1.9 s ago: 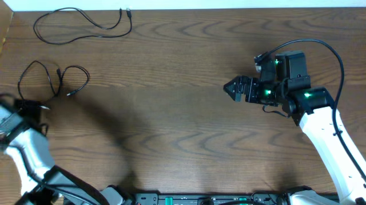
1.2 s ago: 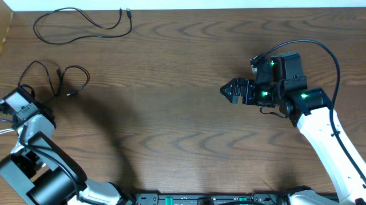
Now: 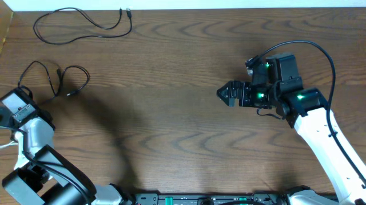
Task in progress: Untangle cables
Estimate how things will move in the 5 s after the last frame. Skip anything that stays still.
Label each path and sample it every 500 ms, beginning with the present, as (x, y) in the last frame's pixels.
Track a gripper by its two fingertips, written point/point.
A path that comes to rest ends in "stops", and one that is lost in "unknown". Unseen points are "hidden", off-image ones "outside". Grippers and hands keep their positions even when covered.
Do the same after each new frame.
white cable: (21, 142) (24, 143) (29, 142) (28, 142) (27, 134) (27, 124) stops
robot's left gripper: (20, 130)/(21, 129) (8, 140)/(17, 116) (18, 194)/(13, 168) (30, 191)/(25, 172) (18, 169)/(15, 160) (25, 150)/(24, 128) (0, 153)/outside (90, 89)/(100, 66) (101, 111)/(124, 102) (113, 131)/(137, 124) (127, 135)/(152, 132)
robot's right gripper: (218, 93)/(240, 95) (217, 93)/(239, 96) (217, 93)/(239, 95) (217, 92)/(239, 94) (217, 92)/(239, 94) (217, 92)/(239, 94) (216, 91)/(239, 93) (223, 91)/(245, 95) (240, 96)/(265, 99) (268, 138)/(299, 135) (273, 154)/(304, 150)

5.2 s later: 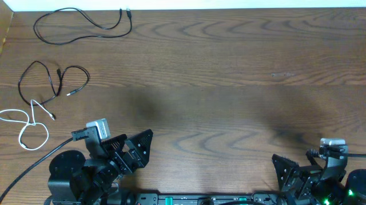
robot's left gripper: (127, 135)/(152, 132) (127, 135)/(152, 132) (127, 135)/(152, 132) (127, 135)/(152, 132) (127, 135)/(152, 132) (127, 135)/(152, 132) (127, 135)/(152, 132) (127, 135)/(152, 132) (126, 135)/(151, 131) (120, 137)/(149, 137) (122, 139)/(149, 139)
robot's right gripper: (273, 156)/(304, 153) (278, 151)/(311, 148) (269, 122)/(302, 116) (276, 114)/(310, 112) (280, 113)/(312, 115) (277, 114)/(310, 114) stops

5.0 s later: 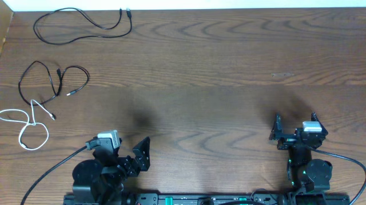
robot's left gripper: (122, 139)/(149, 139) (115, 128)/(145, 131) (107, 118)/(137, 119) (104, 114)/(134, 113) stops

